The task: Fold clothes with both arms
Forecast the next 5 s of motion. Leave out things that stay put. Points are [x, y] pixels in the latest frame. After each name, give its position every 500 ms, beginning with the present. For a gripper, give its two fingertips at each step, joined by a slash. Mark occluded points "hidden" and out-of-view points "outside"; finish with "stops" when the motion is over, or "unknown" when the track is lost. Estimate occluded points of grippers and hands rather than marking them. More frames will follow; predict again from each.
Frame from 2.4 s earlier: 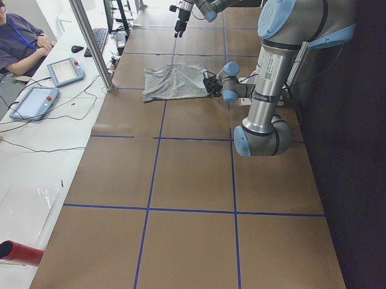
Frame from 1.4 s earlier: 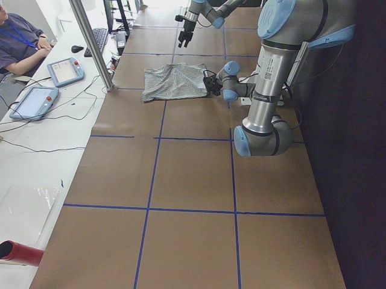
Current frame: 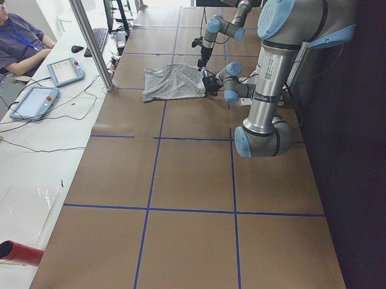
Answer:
striped shirt: [174, 82] [174, 82] [174, 82] [174, 82] [174, 82] [175, 82] [179, 81] [183, 80] [185, 79] [184, 81] [182, 82]
robot's left gripper: [205, 92]/[205, 92] [205, 92]/[205, 92] [205, 92]/[205, 91] [205, 92]/[205, 91] [205, 91]/[205, 91] [207, 84]/[207, 83] [216, 66]/[216, 66] [212, 63]/[212, 62] [194, 69]/[194, 69] [181, 79]/[181, 78] [173, 83]/[173, 83]
robot's right gripper: [200, 72]/[204, 68] [199, 73]/[203, 69] [199, 75]/[203, 71] [200, 75]/[203, 72] [201, 74]/[201, 74] [201, 69]/[201, 69] [207, 50]/[207, 50] [205, 51]/[206, 50] [191, 55]/[191, 54] [180, 66]/[180, 66] [173, 68]/[174, 68]

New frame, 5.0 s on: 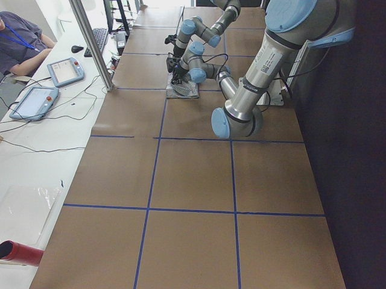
robot's left gripper: [172, 83]/[172, 83] [167, 87]/[167, 87] [166, 92]/[166, 89] [165, 97]/[166, 87] [164, 101]/[166, 89] stops
robot's right gripper: [173, 68]/[173, 68] [168, 71]/[169, 70] [167, 72]/[167, 72] [163, 71]/[168, 66] [170, 75]/[173, 68] [177, 81]/[178, 73] [181, 84]/[181, 76] [178, 85]/[178, 76] [166, 83]/[167, 73] [153, 80]/[155, 70] [151, 77]/[154, 68]

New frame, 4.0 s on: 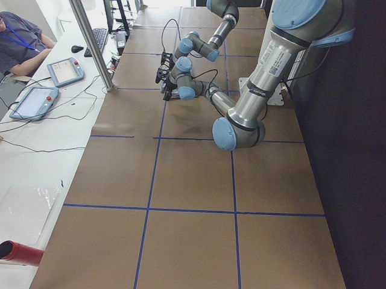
robot's right gripper: [165, 83]/[167, 73] [153, 80]/[155, 70] [151, 76]/[154, 67] [161, 71]/[163, 63] [164, 68]/[165, 60] [168, 69]/[167, 61] [172, 74]/[171, 66] [169, 78]/[169, 69] [164, 77]/[164, 68] [156, 71]/[157, 62] [151, 57]/[152, 49]

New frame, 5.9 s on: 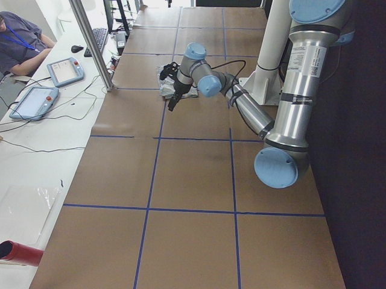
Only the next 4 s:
robot's left gripper: [171, 110]/[178, 99] [154, 156]/[166, 144] [162, 205]/[170, 185] [179, 219]/[182, 197] [173, 210]/[177, 188] [170, 208]/[175, 187] stops
robot's right gripper: [169, 10]/[166, 3] [189, 5]/outside [197, 6]/[196, 1] stops

